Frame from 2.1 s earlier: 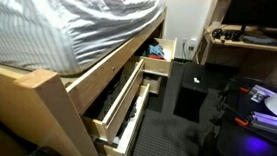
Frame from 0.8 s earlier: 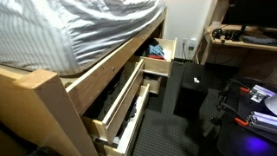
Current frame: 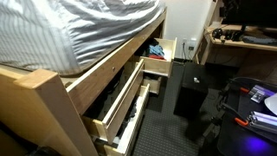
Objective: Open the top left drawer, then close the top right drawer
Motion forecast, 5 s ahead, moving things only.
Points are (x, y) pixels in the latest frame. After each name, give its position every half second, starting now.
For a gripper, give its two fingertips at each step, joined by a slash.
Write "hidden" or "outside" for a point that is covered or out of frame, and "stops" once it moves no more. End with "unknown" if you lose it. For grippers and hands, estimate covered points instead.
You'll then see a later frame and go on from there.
gripper: (235, 14)/(226, 21) (233, 20)/(224, 27) (234, 19)/(224, 27) (234, 19)/(224, 27) (226, 24)/(219, 33) (223, 31)/(220, 42) (211, 43)/(211, 54) (196, 62)/(201, 74) (192, 64)/(194, 74) (180, 85)/(182, 94) (174, 87)/(176, 96)

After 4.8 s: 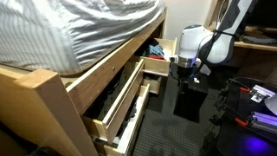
gripper: (178, 86)/(181, 95) (165, 94)/(166, 102) (158, 97)/(158, 103) (148, 78)/(142, 82) (149, 73)/(141, 76) (143, 81)/(132, 79) (141, 83)/(130, 81) (138, 77)/(127, 72) (138, 79)/(126, 74) (138, 82)/(127, 77) (142, 82)/(131, 78)

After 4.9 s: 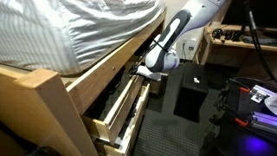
wooden drawer with dark clothes: (109, 98) (112, 99) (117, 101) (120, 102) stops
gripper: (142, 82)/(130, 78) (147, 79)/(135, 76) (170, 76)/(156, 77) (174, 74)/(159, 75) (174, 74)/(159, 76) (168, 74)/(154, 72) (162, 73)/(149, 71) (158, 76)/(144, 73) (155, 80)/(142, 77) (158, 84)/(145, 81) (163, 80)/(150, 78)

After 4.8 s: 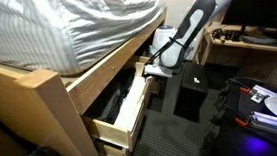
wooden drawer with dark clothes: (120, 102) (123, 103) (127, 104) (129, 104) stops
gripper: (159, 84)/(146, 81) (179, 78)/(165, 77) (186, 79)/(172, 77) (190, 63)/(178, 59) (193, 59)/(183, 53) (201, 49)/(190, 46) (201, 48)/(190, 45) (187, 54)/(175, 53) (185, 56)/(174, 56) (199, 56)/(187, 57) (194, 57)/(183, 58)

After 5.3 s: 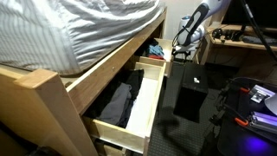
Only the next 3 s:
wooden drawer with blue and red clothes: (156, 56) (154, 55) (153, 55) (153, 55) (148, 54) (141, 53) (137, 52)
gripper: (185, 58)/(175, 59) (182, 59)/(173, 59) (183, 60)/(174, 59) (186, 65)/(179, 65) (179, 61)/(171, 60) (161, 55)/(153, 53) (163, 56)/(155, 55)

